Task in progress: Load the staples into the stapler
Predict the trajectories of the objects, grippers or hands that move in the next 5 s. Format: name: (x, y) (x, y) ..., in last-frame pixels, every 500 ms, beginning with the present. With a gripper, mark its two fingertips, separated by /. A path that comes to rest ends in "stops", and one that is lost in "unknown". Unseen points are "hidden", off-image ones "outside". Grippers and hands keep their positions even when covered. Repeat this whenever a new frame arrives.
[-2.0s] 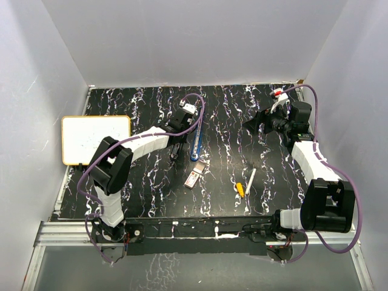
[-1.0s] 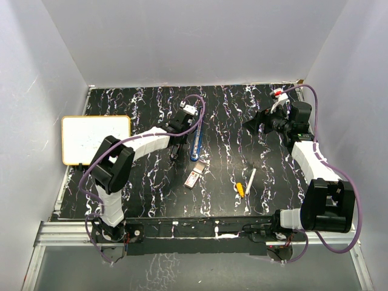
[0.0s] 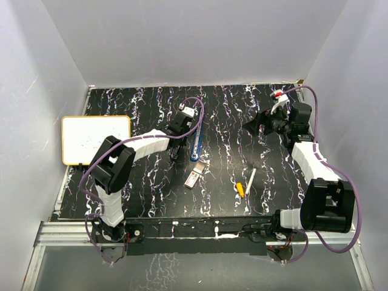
robot's left gripper: (179, 139)/(181, 139) (179, 139)/(181, 139) (177, 139)/(183, 142) (181, 130)/(194, 141) (185, 173)/(193, 187) (187, 173)/(195, 188) (185, 174)/(189, 185) (181, 172)/(184, 183) (181, 172)/(185, 186) (183, 174)/(189, 188) (186, 174)/(190, 182)
robot's right gripper: (243, 125)/(256, 119) (243, 125)/(256, 119) (243, 124)/(256, 119) (237, 130)/(248, 122) (218, 147)/(225, 137) (211, 153)/(218, 147) (205, 161)/(209, 156) (197, 168)/(200, 164) (195, 169)/(199, 164) (196, 171)/(200, 166) (198, 169)/(201, 165)

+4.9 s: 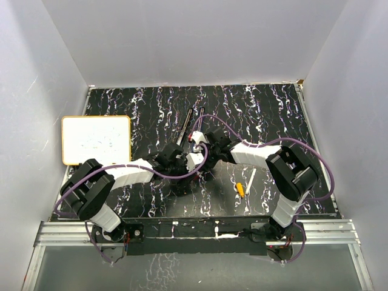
robot's left gripper: (186, 174)/(190, 183) (187, 175)/(189, 181) (187, 175)/(189, 181) (187, 175)/(189, 181) (187, 174)/(189, 180) (187, 174)/(189, 180) (186, 174)/(188, 180) (184, 174)/(186, 180) (180, 172)/(182, 180) (179, 170)/(183, 183) (179, 165)/(187, 180)

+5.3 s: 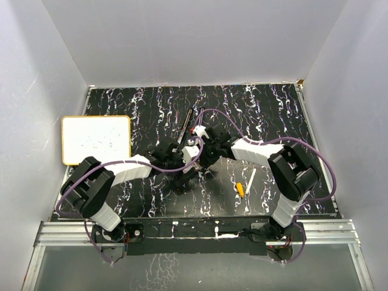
robot's left gripper: (180, 165)/(189, 180) (177, 164)/(186, 179) (185, 166)/(191, 179) (187, 165)/(192, 174) (186, 163)/(191, 175) (172, 150)/(177, 162) (166, 144)/(172, 155) (163, 142)/(170, 152) stops
robot's right gripper: (200, 164)/(202, 163) (199, 166)/(201, 165) (198, 169)/(199, 167) (197, 169)/(199, 168) (198, 163)/(199, 161) (202, 164)/(202, 161) (199, 168)/(199, 166) (200, 173)/(199, 166) (198, 168)/(197, 163) stops

